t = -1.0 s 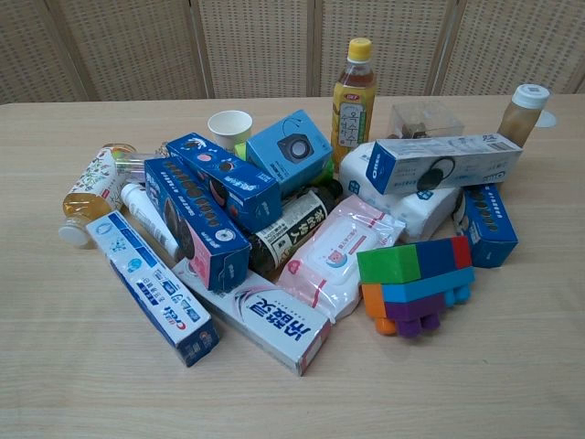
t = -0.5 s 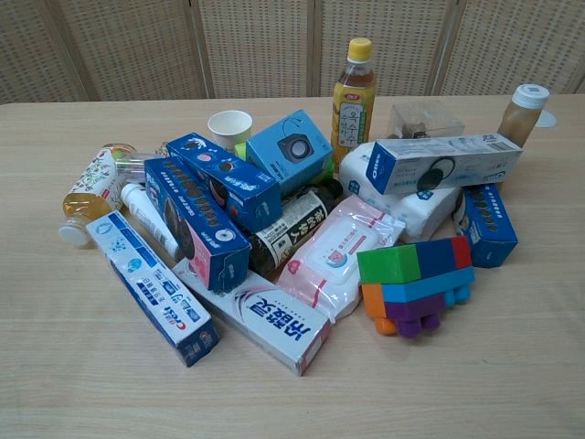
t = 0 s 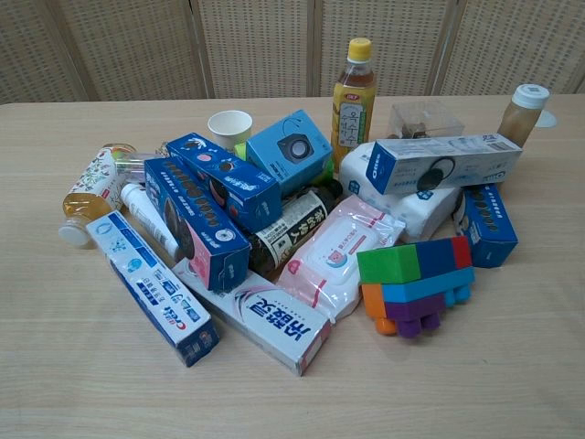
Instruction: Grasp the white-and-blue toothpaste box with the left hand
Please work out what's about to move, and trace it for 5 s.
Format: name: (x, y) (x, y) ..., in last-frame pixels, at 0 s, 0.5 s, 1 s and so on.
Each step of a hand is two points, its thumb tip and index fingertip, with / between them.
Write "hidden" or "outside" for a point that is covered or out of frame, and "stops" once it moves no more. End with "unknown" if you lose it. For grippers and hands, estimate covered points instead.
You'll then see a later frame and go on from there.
white-and-blue toothpaste box: (153, 287) (153, 287) (153, 287) (153, 287) (153, 287) (132, 300) (127, 303) (126, 312) (116, 281) (97, 143) hidden
white-and-pink toothpaste box: (253, 311) (253, 311) (253, 311) (253, 311) (253, 311) (253, 311) (253, 311) (253, 311) (258, 301) (261, 289) (261, 289)
blue-and-pink Oreo box: (197, 222) (197, 222) (197, 222) (197, 222) (197, 222) (197, 222) (197, 222) (197, 222) (202, 218) (207, 209) (207, 209)
light blue webcam box: (289, 153) (289, 153) (289, 153) (289, 153) (289, 153) (289, 153) (289, 153) (289, 153) (295, 150) (314, 160) (335, 184)
dark bottle with black-and-white label: (291, 228) (291, 228) (291, 228) (291, 228) (291, 228) (291, 228) (291, 228) (291, 228) (298, 221) (303, 217) (303, 217)
left robot hand: outside outside (17, 270)/(77, 174) (77, 285)/(128, 199) (102, 302)/(151, 218) (54, 332)/(115, 238) (65, 348)/(130, 253) (79, 335)/(129, 273) (74, 297)/(110, 250) (42, 166)/(66, 106) outside

